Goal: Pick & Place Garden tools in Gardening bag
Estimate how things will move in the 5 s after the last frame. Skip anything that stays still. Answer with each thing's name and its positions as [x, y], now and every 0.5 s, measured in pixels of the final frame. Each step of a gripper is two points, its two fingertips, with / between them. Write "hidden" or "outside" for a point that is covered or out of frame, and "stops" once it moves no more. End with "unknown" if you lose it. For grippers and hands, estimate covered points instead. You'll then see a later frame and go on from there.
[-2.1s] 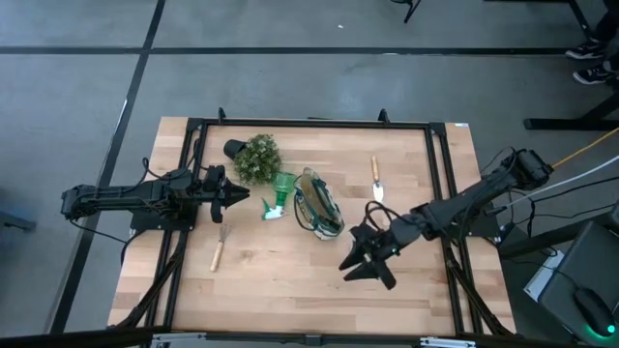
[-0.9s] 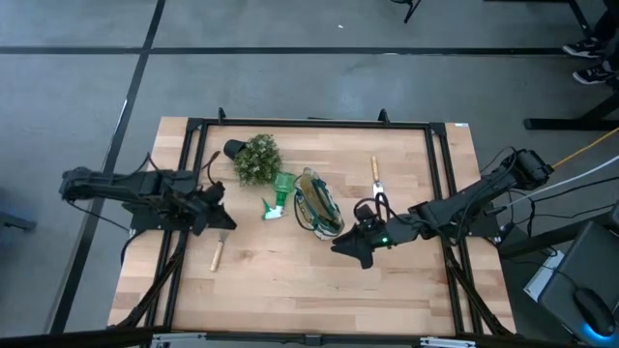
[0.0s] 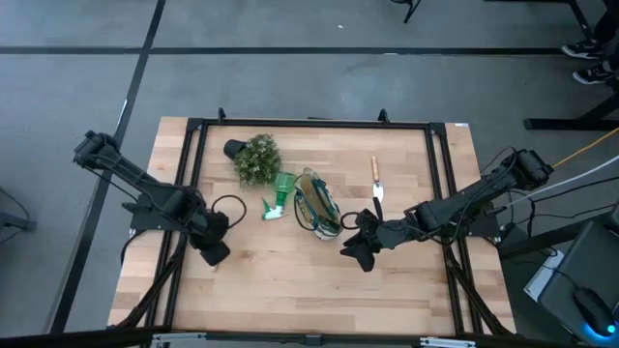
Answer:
wooden-handled hand rake: [220, 247] hidden [220, 247] [246, 243] [274, 227] [304, 210] [319, 212] [322, 214] [322, 212] [321, 206] [318, 201]
robot's left gripper: [211, 254]/[215, 259] [219, 246]/[227, 251] [220, 246]/[224, 250] [243, 256]/[243, 259] [283, 232]/[283, 235] [309, 210]/[309, 214] [329, 217]/[329, 221] [328, 219]/[328, 223] [301, 201]/[301, 210] [284, 207]/[283, 216] [267, 218]/[265, 227]
robot's right gripper: [341, 252]/[344, 244] [344, 257]/[347, 250] [344, 257]/[346, 249] [339, 257]/[342, 250] [326, 235]/[326, 228] [320, 205]/[319, 195] [322, 214]/[319, 204] [320, 204]/[320, 203] [319, 198]/[319, 198] [318, 198]/[318, 198] [312, 189]/[312, 189]

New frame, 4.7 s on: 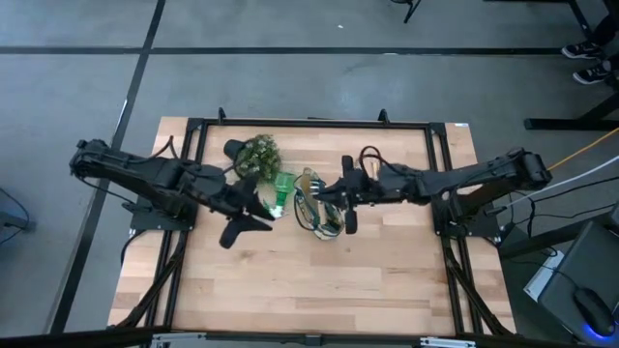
robot's left gripper: [274, 220]/[272, 228] [266, 220]/[264, 229] [267, 209]/[267, 217] [267, 199]/[269, 205] [269, 210]/[270, 216] [270, 214]/[271, 220] [268, 224]/[269, 232] [265, 233]/[264, 242] [271, 212]/[271, 221] [276, 181]/[277, 190] [263, 165]/[266, 172]
robot's right gripper: [314, 194]/[314, 194] [312, 188]/[312, 188] [308, 182]/[308, 182] [303, 189]/[303, 189] [310, 192]/[310, 191] [309, 196]/[312, 191] [314, 208]/[318, 203] [349, 212]/[355, 210] [379, 199]/[390, 196] [378, 175]/[389, 174] [379, 173]/[388, 172]

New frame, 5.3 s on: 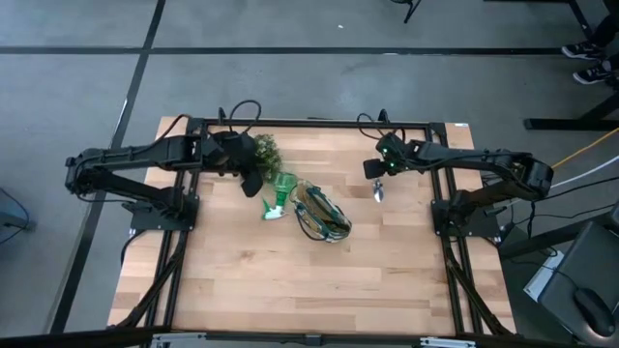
wooden-handled trowel: [376, 180] [376, 180] [376, 181] [376, 182] [350, 159] [324, 142] [317, 148] [314, 154] [313, 158] stops
robot's left gripper: [265, 162]/[268, 168] [264, 156]/[268, 162] [264, 155]/[268, 161] [264, 155]/[268, 162] [267, 153]/[271, 160] [277, 143]/[280, 150] [283, 132]/[286, 140] [285, 131]/[288, 138] [294, 134]/[296, 141] [311, 133]/[313, 142] [308, 140]/[309, 146]
robot's right gripper: [374, 170]/[382, 168] [374, 164]/[383, 162] [371, 171]/[379, 170] [370, 176]/[373, 175] [343, 154]/[345, 154] [320, 131]/[321, 130] [312, 139]/[313, 137] [308, 148]/[309, 145] [307, 153]/[307, 149] stops

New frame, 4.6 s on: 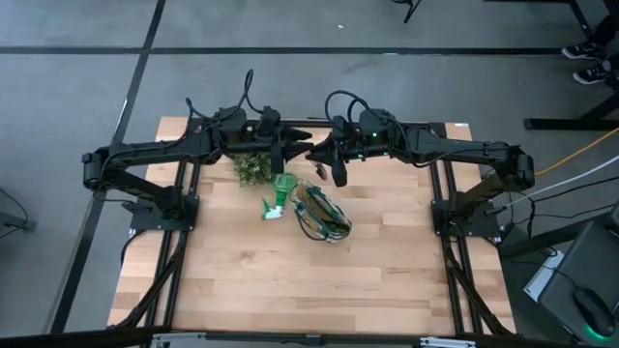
wooden-handled trowel: [314, 159] [314, 159] [314, 160] [309, 164] [306, 174] [312, 193] [316, 205] [315, 204] [318, 208] stops
robot's left gripper: [311, 135]/[313, 144] [308, 140]/[309, 146] [301, 142]/[302, 145] [301, 147]/[301, 150] [293, 156]/[293, 159] [298, 177]/[300, 180] [306, 189]/[308, 191] [303, 187]/[305, 189] [310, 193]/[313, 194] [313, 200]/[316, 202] [314, 202]/[317, 203]
robot's right gripper: [306, 155]/[307, 151] [306, 155]/[307, 151] [306, 154]/[306, 151] [305, 156]/[309, 149] [321, 170]/[323, 168] [378, 196]/[378, 190] [388, 203]/[389, 194] [385, 198]/[388, 189] [376, 202]/[379, 193] [365, 211]/[368, 201] [363, 216]/[366, 206]

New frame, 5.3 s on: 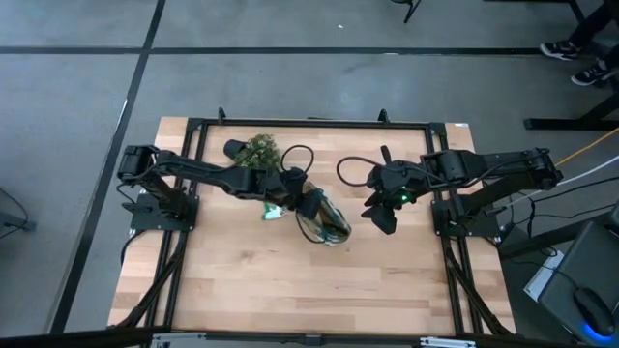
robot's left gripper: [314, 204]/[317, 205] [314, 202]/[317, 204] [313, 202]/[318, 205] [314, 194]/[318, 197] [309, 183]/[312, 188] [294, 223]/[296, 229] [264, 216]/[270, 220] [259, 210]/[266, 213] [267, 205]/[264, 213] [268, 195]/[264, 202] [266, 200]/[261, 206]

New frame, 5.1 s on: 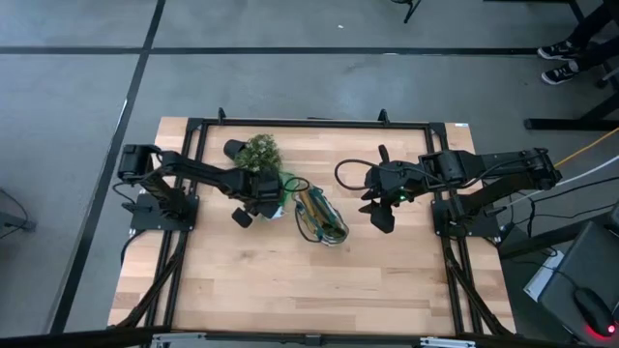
green spray bottle: [280, 194] [277, 198] [275, 201] [275, 209] [267, 230] [280, 241] [314, 225] [324, 202] [319, 206] [319, 209] [319, 212]
robot's left gripper: [267, 200]/[262, 206] [268, 207]/[265, 210] [273, 218]/[272, 220] [277, 225]/[277, 227] [265, 246]/[265, 248] [281, 266]/[280, 268] [319, 245]/[318, 247] [322, 213]/[321, 215] [324, 221]/[324, 222] [325, 232]/[325, 234] [327, 227]/[326, 229]

